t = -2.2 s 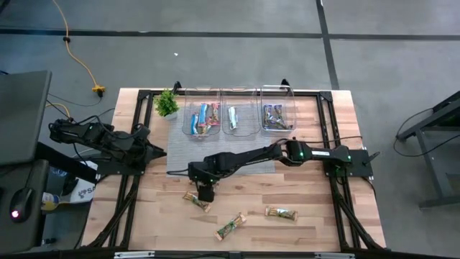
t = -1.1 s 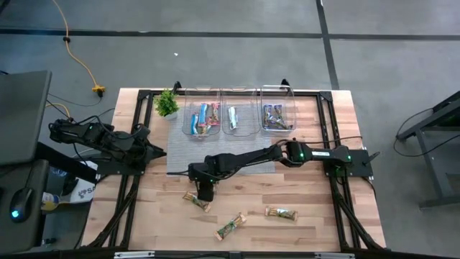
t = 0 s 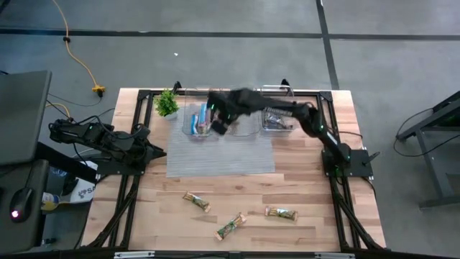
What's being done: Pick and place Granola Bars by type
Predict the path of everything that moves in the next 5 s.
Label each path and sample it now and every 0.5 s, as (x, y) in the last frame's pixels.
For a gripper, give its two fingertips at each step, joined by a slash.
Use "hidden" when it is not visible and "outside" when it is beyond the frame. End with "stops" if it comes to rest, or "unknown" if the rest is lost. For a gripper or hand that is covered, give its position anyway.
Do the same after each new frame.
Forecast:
green and gold granola bar: (231, 120) (241, 115) (244, 119) stops
robot's right gripper: (224, 118)/(226, 115) (240, 107)/(243, 104) (229, 124)/(233, 119) (201, 174)/(202, 165) (203, 198)/(205, 189) (198, 209)/(201, 201) (197, 205)/(200, 197) (195, 209)/(198, 201) (195, 212)/(197, 207) (190, 208)/(191, 206) (201, 160)/(202, 158)

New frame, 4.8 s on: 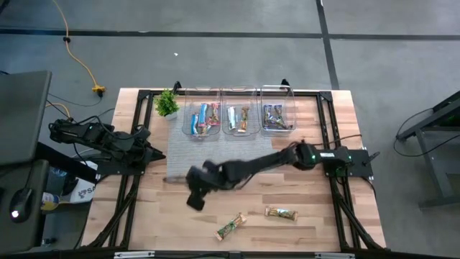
robot's right gripper: (190, 189)/(191, 187) (228, 118)/(230, 117) (243, 118)/(245, 117) (232, 118)/(237, 114) (228, 169)/(229, 161) (235, 220)/(234, 211) (234, 235)/(230, 225) (230, 232)/(227, 222) (230, 234)/(226, 225) (229, 232)/(227, 225) (221, 209)/(220, 206)

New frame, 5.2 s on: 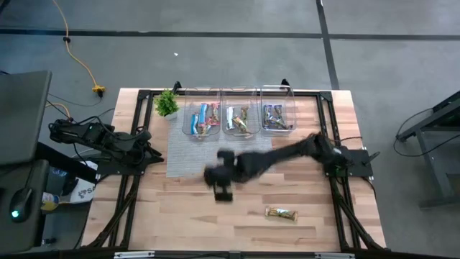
green and gold granola bar: hidden (239, 111) (241, 116) (241, 120) stops
green and gold granola bar: (281, 214) (281, 214) (281, 214) (281, 214) (281, 214) (281, 214) (281, 214) (281, 214) (280, 214) (279, 214) (271, 210)
robot's right gripper: (216, 181)/(216, 177) (233, 106)/(235, 104) (240, 107)/(244, 105) (233, 122)/(237, 118) (266, 178)/(268, 171) (276, 210)/(280, 203) (283, 222)/(286, 214) (283, 215)/(285, 206) (278, 223)/(279, 214) (274, 222)/(276, 215) (272, 218)/(273, 216)

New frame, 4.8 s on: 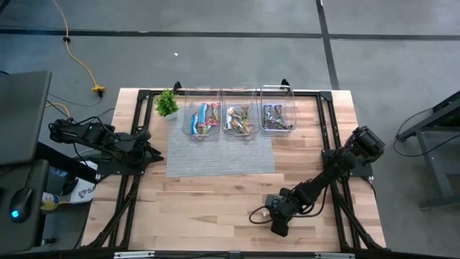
green and gold granola bar: (278, 214) (261, 204) hidden (243, 106) (238, 109) stops
robot's left gripper: (161, 154)/(163, 158) (161, 154)/(163, 158) (161, 154)/(163, 158) (161, 154)/(163, 158) (160, 149)/(163, 154) (167, 154)/(166, 159) (180, 162)/(177, 167) (183, 152)/(181, 158) (183, 141)/(182, 146) (182, 134)/(183, 139) (182, 133)/(183, 140)
robot's right gripper: (275, 220)/(276, 216) (254, 206)/(255, 204) (241, 127)/(243, 125) (241, 104)/(245, 102) (234, 118)/(238, 115) (253, 117)/(253, 117) (295, 114)/(295, 114) (291, 130)/(291, 130) (280, 132)/(280, 132) (277, 146)/(277, 146) (277, 155)/(277, 155)

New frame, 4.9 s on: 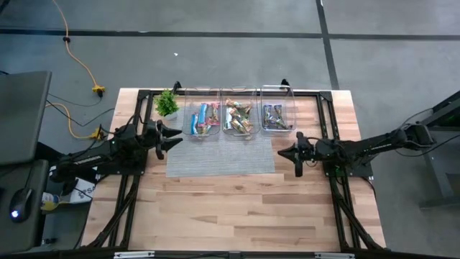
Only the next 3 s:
robot's right gripper: (277, 153)/(277, 153) (282, 142)/(282, 142) (289, 144)/(289, 144) stops

